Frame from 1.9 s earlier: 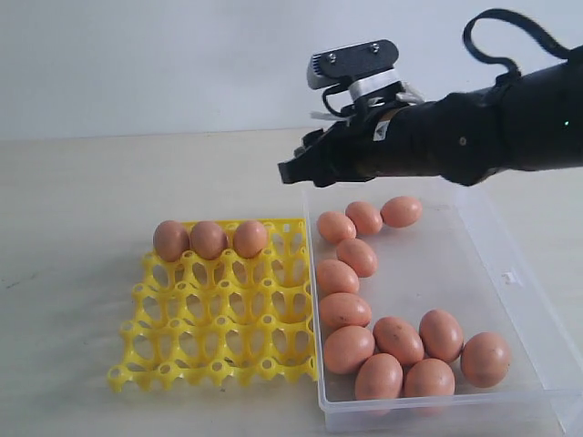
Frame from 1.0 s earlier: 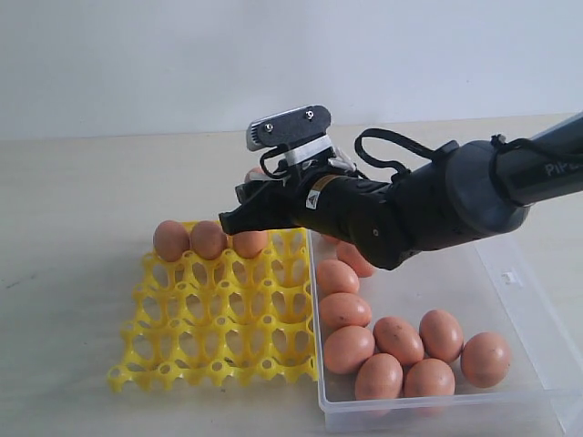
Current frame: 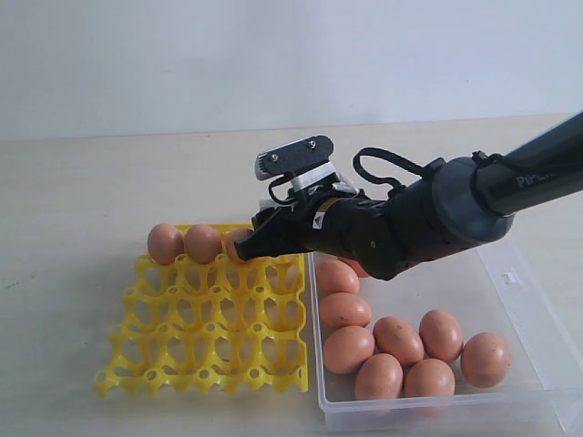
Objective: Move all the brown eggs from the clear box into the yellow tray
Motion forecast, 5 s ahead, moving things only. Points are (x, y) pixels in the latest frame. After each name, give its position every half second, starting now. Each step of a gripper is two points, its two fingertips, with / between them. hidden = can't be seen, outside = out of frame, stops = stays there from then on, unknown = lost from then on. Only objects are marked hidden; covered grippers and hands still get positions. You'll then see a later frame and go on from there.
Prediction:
brown egg: (441, 335) (441, 335) (441, 335) (441, 335) (441, 335) (441, 335) (440, 336) (442, 337) (455, 344) (456, 350) (452, 347)
brown egg: (486, 359) (486, 359) (486, 359) (486, 359) (486, 359) (486, 359) (484, 359) (487, 360) (508, 369) (508, 366) (503, 364)
robot's right gripper: (258, 225)/(291, 211) (252, 224)/(296, 206) (270, 189)/(290, 181) (389, 189)/(405, 182) (414, 294)/(463, 288) (413, 319)/(460, 312) (409, 328)/(455, 321) (407, 327)/(453, 320) (421, 323)/(438, 320) (429, 319)/(432, 318) (412, 282)/(453, 272)

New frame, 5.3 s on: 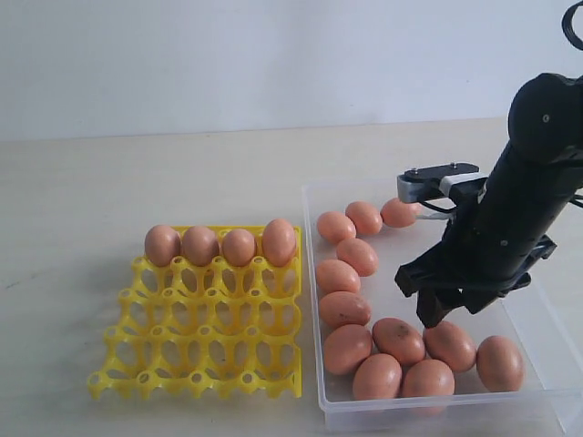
brown egg: (449, 346) (451, 346) (457, 346) (429, 327) (309, 244) (202, 183) (157, 208) (137, 232) (139, 243) (136, 246) (138, 252)
brown egg: (500, 363) (501, 363) (503, 364) (491, 361) (460, 347) (435, 335) stops
robot's right gripper: (421, 318)/(467, 306) (424, 328)/(469, 315) (420, 354)/(463, 338) (421, 352)/(460, 337) (346, 217)/(385, 201) (168, 202)/(210, 180) (132, 219)/(172, 196) (110, 245)/(149, 217) (114, 261)/(153, 233) (108, 256)/(145, 228) (111, 265)/(148, 235)

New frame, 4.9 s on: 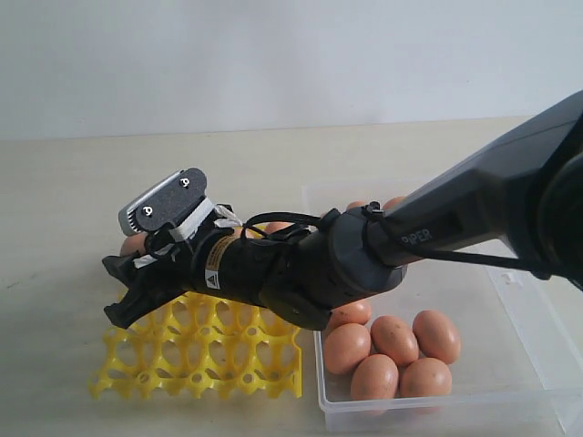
brown egg: (138, 252) hidden (153, 277) stops
brown egg: (435, 335) (435, 335) (435, 335) (435, 335) (435, 335) (435, 336) (436, 337) (432, 314) (414, 253) (295, 151) (198, 199)
robot's right gripper: (111, 265)/(148, 235) (108, 268)/(151, 232) (138, 198)/(143, 195) (356, 201)/(360, 199) (406, 317)/(456, 307) (402, 325)/(449, 315) (406, 332)/(452, 323) (408, 341)/(445, 331) (380, 253)/(416, 241) (265, 152)/(304, 142) (172, 203)/(204, 182)

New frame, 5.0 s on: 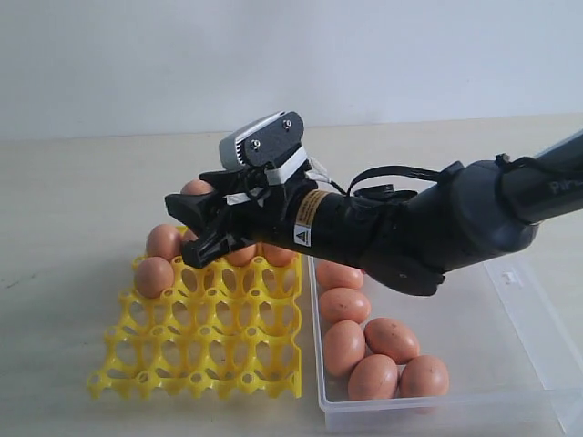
brown egg: (198, 199) (175, 228) (182, 247) (186, 243) (186, 245) (187, 252) (194, 274) stops
robot's right gripper: (172, 203)/(204, 182) (151, 234)/(180, 208) (158, 254)/(186, 228) (163, 245)/(192, 220) (165, 245)/(194, 221) (162, 252)/(192, 225) (155, 221)/(189, 195) (310, 139)/(310, 139) (407, 288)/(428, 279) (377, 321)/(411, 289) (369, 339)/(394, 300)

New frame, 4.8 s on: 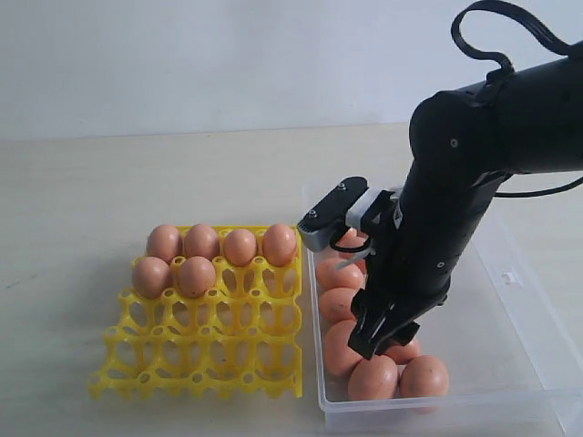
brown egg: (392, 340) (393, 340) (394, 341) (387, 337) (380, 299) hidden (265, 168) (232, 200) (224, 223) (217, 229) (211, 223)
clear plastic box: (426, 300) (426, 300) (425, 300) (419, 300) (414, 299) stops
robot's right gripper: (369, 346)/(395, 307) (370, 340)/(393, 301) (369, 357)/(391, 318) (360, 353)/(381, 316) (347, 309)/(372, 279) (279, 163)/(319, 145) (234, 175)/(275, 158) (202, 204)/(240, 186) (195, 229)/(231, 209) (193, 243)/(227, 220) (185, 228)/(220, 204)

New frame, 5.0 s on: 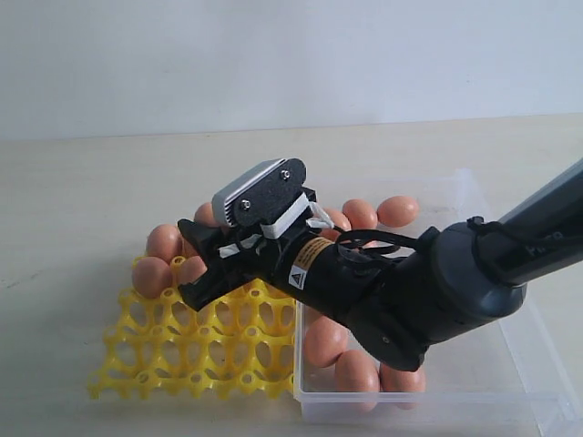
brown egg: (211, 223) (214, 232) (225, 250) (230, 251) (230, 251) (230, 251) hidden (237, 276) stops
robot's right gripper: (185, 228)/(220, 204) (188, 236)/(221, 210) (199, 262)/(229, 234) (206, 267)/(235, 239) (204, 266)/(234, 238) (204, 265)/(234, 237) (202, 260)/(240, 227) (235, 169)/(256, 156) (387, 265)/(394, 260) (418, 351)/(430, 348) (368, 343)/(412, 337)

